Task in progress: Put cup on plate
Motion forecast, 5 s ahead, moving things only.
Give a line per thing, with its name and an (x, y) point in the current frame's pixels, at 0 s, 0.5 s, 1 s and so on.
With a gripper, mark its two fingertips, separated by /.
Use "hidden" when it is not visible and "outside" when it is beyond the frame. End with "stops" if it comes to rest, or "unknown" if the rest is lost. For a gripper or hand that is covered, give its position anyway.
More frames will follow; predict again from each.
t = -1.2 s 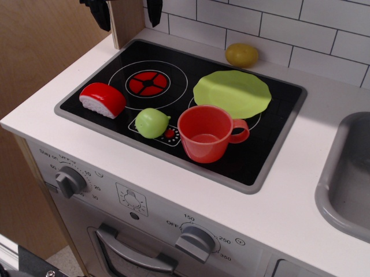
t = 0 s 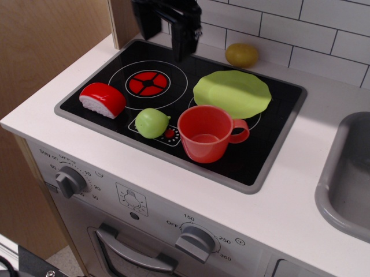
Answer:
red cup: (209, 133) (209, 133) (209, 133) (209, 133) (210, 134) (211, 129) (229, 101) (244, 84) (244, 76) (236, 76) (234, 78)
black robot gripper: (147, 39)/(180, 60) (207, 55)/(215, 86) (235, 91)/(239, 128) (243, 113)/(247, 147) (243, 126)/(247, 145) (245, 128)/(248, 137) (262, 101)/(264, 110) (274, 84)/(277, 92) (273, 76)/(276, 84) (264, 75)/(267, 83) (261, 74)/(264, 94)

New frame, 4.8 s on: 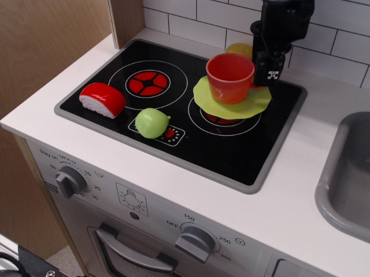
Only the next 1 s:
black robot gripper: (261, 77)/(263, 85) (265, 75)/(269, 107) (283, 91)/(287, 126)

